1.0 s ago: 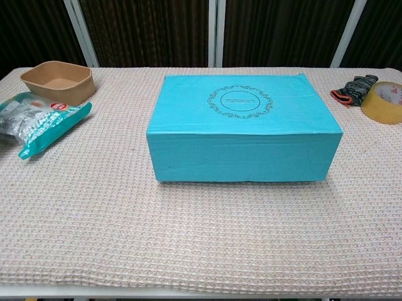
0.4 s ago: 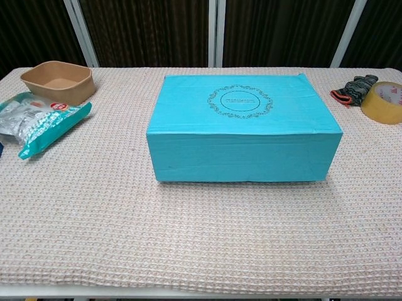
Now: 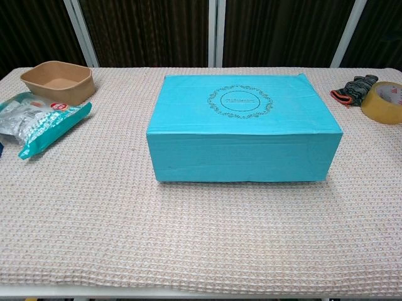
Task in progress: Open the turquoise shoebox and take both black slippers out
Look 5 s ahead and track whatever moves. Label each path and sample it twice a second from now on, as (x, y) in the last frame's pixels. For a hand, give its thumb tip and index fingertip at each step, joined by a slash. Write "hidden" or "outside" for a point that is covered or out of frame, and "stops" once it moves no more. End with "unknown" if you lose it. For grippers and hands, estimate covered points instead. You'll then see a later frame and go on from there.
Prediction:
turquoise shoebox: (244, 127) (232, 129) (215, 134) (206, 130) (204, 122) (215, 120) (220, 119) (219, 124) stops
right robot hand: outside (319, 124)/(280, 60) (310, 147)/(266, 83) (292, 126)/(258, 81) (297, 97)/(279, 71) (316, 42)/(303, 61) (364, 5)/(368, 26) (344, 8)/(333, 0) (259, 117)/(230, 75) (222, 144)/(191, 108) (222, 142)/(192, 108)

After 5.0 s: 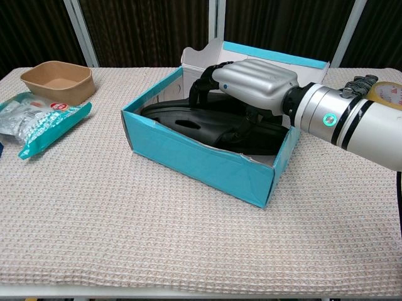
turquoise shoebox: (219, 124) (219, 124) (219, 126) (222, 130) (223, 130) (223, 130) (223, 130) (223, 130) (223, 130) (223, 130) (227, 123)
black slipper: (215, 131) (215, 132) (221, 116) (241, 71) (361, 74) (383, 104) (376, 125) (373, 134) stops
black slipper: (213, 114) (213, 114) (214, 118) (217, 126) (217, 127) (217, 127) (217, 127) (217, 127) (217, 127) (224, 120) (207, 81)
right robot hand: (222, 142)/(192, 108) (222, 142)/(195, 112) (231, 127)/(202, 95) (261, 75)/(226, 43) outside outside outside outside outside outside outside
left robot hand: outside outside outside outside (44, 60)/(72, 11) (112, 81)/(135, 34) (167, 113)/(185, 68) (182, 130)/(198, 85) (194, 139)/(207, 95) (209, 129)/(215, 100) (195, 92)/(200, 58)

